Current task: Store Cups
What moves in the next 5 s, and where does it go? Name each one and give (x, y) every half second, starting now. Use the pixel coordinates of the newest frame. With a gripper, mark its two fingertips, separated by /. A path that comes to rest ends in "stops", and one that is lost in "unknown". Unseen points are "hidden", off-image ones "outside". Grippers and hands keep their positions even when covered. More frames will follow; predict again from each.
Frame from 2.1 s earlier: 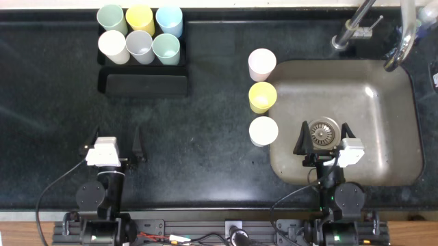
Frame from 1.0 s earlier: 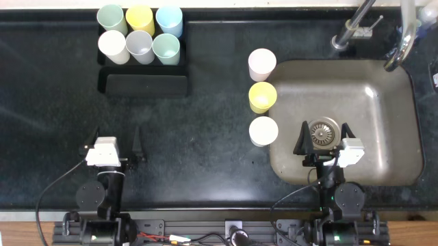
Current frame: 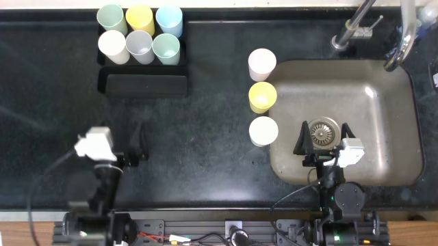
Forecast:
pink cup: (262, 65) (262, 65) (262, 65) (262, 65) (262, 65) (237, 63) (175, 59) (113, 55) (102, 89) (104, 78) (103, 71)
robot's left gripper: (104, 121)/(139, 121) (167, 19)/(205, 19) (236, 56)/(271, 57) (228, 60)/(261, 57) (224, 64)/(255, 59) (223, 68)/(255, 62) (239, 58)/(240, 58) (96, 59)/(97, 59) (88, 97)/(88, 96) (88, 87)/(88, 87) (88, 81)/(88, 80)

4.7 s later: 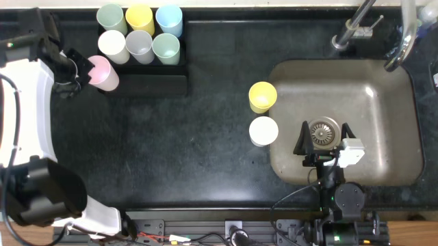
yellow cup: (262, 98) (262, 98) (262, 98) (262, 98) (262, 98) (262, 98) (262, 98) (262, 98) (261, 98) (249, 92) (184, 79)
robot's left gripper: (86, 82)/(86, 82) (88, 79)/(88, 79) (89, 77)/(89, 77) (94, 80)/(94, 80) (93, 86)/(100, 77) (94, 80)/(118, 56) (228, 90)/(263, 92) (228, 96)/(260, 96) (230, 101)/(261, 100) (243, 93)/(243, 93) (139, 77)/(139, 76)

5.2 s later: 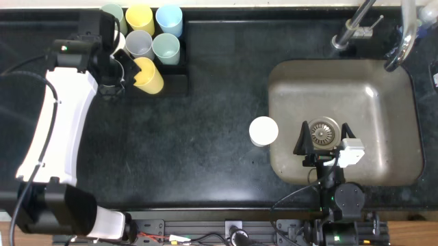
yellow cup: (147, 75) (138, 77) (137, 73) (137, 72) (139, 74) stops
robot's left gripper: (130, 82)/(130, 82) (122, 83)/(122, 83) (120, 75)/(120, 74) (123, 77)/(123, 77) (124, 83)/(132, 75) (116, 90)/(140, 68) (74, 132)/(110, 109) (84, 115)/(122, 112) (101, 127)/(139, 130) stops

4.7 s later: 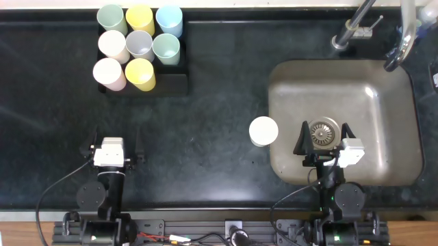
white cup: (264, 131) (264, 131) (264, 131) (264, 131) (264, 131) (264, 131) (264, 131) (258, 128) (229, 111) (200, 94) (182, 82)
robot's right gripper: (307, 123)/(345, 125) (307, 123)/(345, 125) (304, 124)/(341, 125) (310, 111)/(354, 112) (277, 127)/(310, 113) (272, 129)/(299, 111) (269, 124)/(294, 106) (275, 121)/(288, 111) (273, 118)/(273, 118) (228, 68)/(228, 68) (196, 71)/(196, 71)

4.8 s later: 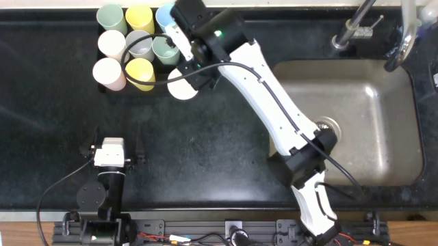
white cup: (183, 83) (182, 81) (181, 78) (180, 77) (180, 79) (179, 80) (177, 79) stops
robot's right gripper: (200, 75)/(200, 75) (199, 66)/(199, 66) (195, 66)/(195, 66) (193, 72)/(193, 72) (192, 74)/(192, 74) (194, 76)/(194, 76) (180, 83)/(204, 62) (247, 46)/(285, 34) (318, 88)/(359, 92) (320, 114)/(365, 115) (309, 124)/(349, 124)

